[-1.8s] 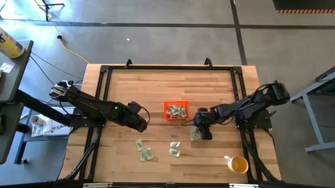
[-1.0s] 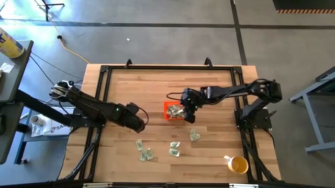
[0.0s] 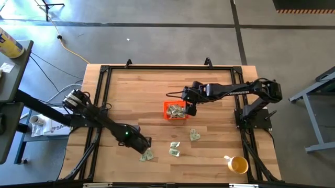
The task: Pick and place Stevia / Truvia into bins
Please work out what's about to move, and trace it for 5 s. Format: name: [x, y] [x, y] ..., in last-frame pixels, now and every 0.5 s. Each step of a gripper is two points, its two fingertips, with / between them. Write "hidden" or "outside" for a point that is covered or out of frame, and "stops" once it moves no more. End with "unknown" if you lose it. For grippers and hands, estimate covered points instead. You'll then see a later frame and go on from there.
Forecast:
robot's left gripper: [136, 145]/[143, 145] [137, 136]/[138, 136] [165, 108]/[165, 108] [169, 104]/[172, 107] [163, 115]/[168, 120] [140, 115]/[145, 119] [136, 119]/[142, 123] stops
robot's right gripper: [187, 104]/[189, 96] [187, 99]/[190, 91] [198, 91]/[202, 82] [200, 99]/[204, 91] [196, 112]/[196, 103] [202, 121]/[201, 112] [202, 128]/[201, 119] [199, 136]/[197, 127] [198, 140]/[197, 131] [197, 139]/[197, 132] [199, 138]/[199, 137]

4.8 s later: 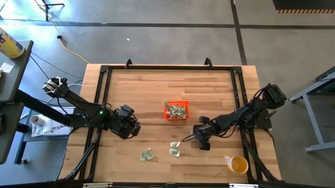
robot's right gripper: [197, 138]/[197, 134] [197, 130]/[197, 130] [181, 111]/[181, 111] [179, 114]/[180, 111] [175, 112]/[176, 108] [173, 110]/[174, 107] [170, 109]/[172, 105] [178, 114]/[178, 110] [195, 124]/[195, 119] [200, 143]/[198, 139] [196, 142]/[194, 134]

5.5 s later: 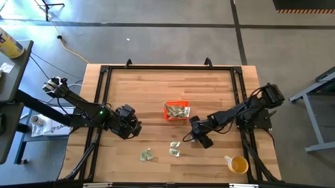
green sweetener packet: [193, 137] [193, 139] [190, 128] [188, 116] [181, 113] [177, 111] stops
robot's left gripper: [137, 118]/[142, 122] [137, 118]/[142, 122] [136, 118]/[141, 122] [136, 118]/[141, 123] [136, 118]/[141, 123] [135, 120]/[140, 125] [137, 136]/[143, 139] [140, 155]/[146, 158] [138, 153]/[145, 155] [136, 143]/[142, 145] [144, 133]/[147, 134]
robot's right gripper: [195, 141]/[191, 134] [196, 141]/[194, 135] [197, 137]/[197, 137] [190, 116]/[190, 116] [179, 110]/[179, 109] [177, 107]/[179, 102] [192, 112]/[194, 106] [200, 118]/[202, 111] [202, 116]/[204, 109] stops

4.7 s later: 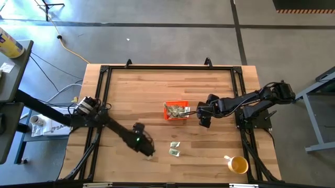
green sweetener packet: hidden hidden hidden [148, 131] [157, 123] hidden hidden hidden hidden [173, 111] [173, 111]
robot's left gripper: [135, 135]/[139, 137] [146, 131]/[150, 134] [143, 129]/[149, 133] [145, 129]/[147, 132] [158, 117]/[158, 117] [177, 102]/[177, 102] [171, 107]/[171, 108] [170, 107]/[172, 109] [157, 109]/[162, 116] [142, 139]/[148, 143] [145, 150]/[154, 151]
robot's right gripper: [202, 114]/[205, 107] [204, 115]/[206, 108] [204, 114]/[206, 108] [203, 114]/[206, 108] [206, 107]/[210, 102] [214, 105]/[219, 100] [213, 105]/[217, 100] [212, 105]/[216, 100] [212, 105]/[216, 100] [208, 110]/[211, 104] [203, 110]/[205, 104]

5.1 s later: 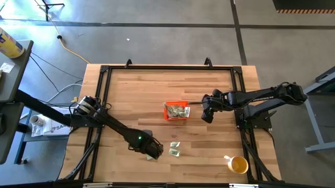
green sweetener packet: [149, 154] [149, 154] [148, 154] hidden hidden hidden [175, 110] stops
green sweetener packet: [175, 145] [175, 145] [175, 145] [175, 145] [175, 145] [175, 145] [175, 145] [175, 145] [175, 145] [174, 142] [175, 127]
robot's left gripper: [145, 150]/[154, 151] [145, 152]/[152, 154] [146, 149]/[147, 150] [153, 122]/[154, 122] [172, 106]/[173, 106] [168, 109]/[171, 112] [150, 115]/[154, 121] [133, 121]/[137, 126] [129, 118]/[132, 123] stops
robot's right gripper: [203, 110]/[206, 104] [203, 109]/[206, 103] [203, 107]/[206, 101] [207, 98]/[211, 92] [212, 100]/[216, 95] [204, 108]/[207, 102] [190, 131]/[190, 124] [179, 147]/[176, 140] [178, 148]/[176, 141] [179, 145]/[178, 142] [173, 130]/[173, 130]

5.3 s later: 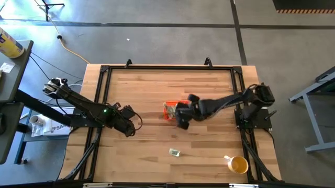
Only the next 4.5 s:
green sweetener packet: [174, 152] [174, 152] [174, 152] [174, 152] [174, 152] [173, 152] [172, 151] hidden [178, 110] [179, 111]
robot's left gripper: [129, 116]/[132, 122] [128, 116]/[131, 122] [148, 126]/[151, 131] [174, 138]/[175, 147] [176, 146]/[175, 155] [173, 146]/[172, 154] [173, 143]/[173, 144] [179, 119]/[179, 120] [172, 106]/[173, 110] [167, 109]/[168, 114]
robot's right gripper: [182, 111]/[182, 111] [180, 114]/[183, 110] [198, 124]/[201, 116] [215, 132]/[216, 123] [213, 132]/[214, 123] [211, 131]/[212, 123] [209, 128]/[211, 119] [209, 125]/[211, 117] [208, 124]/[211, 115] [206, 117]/[210, 109]

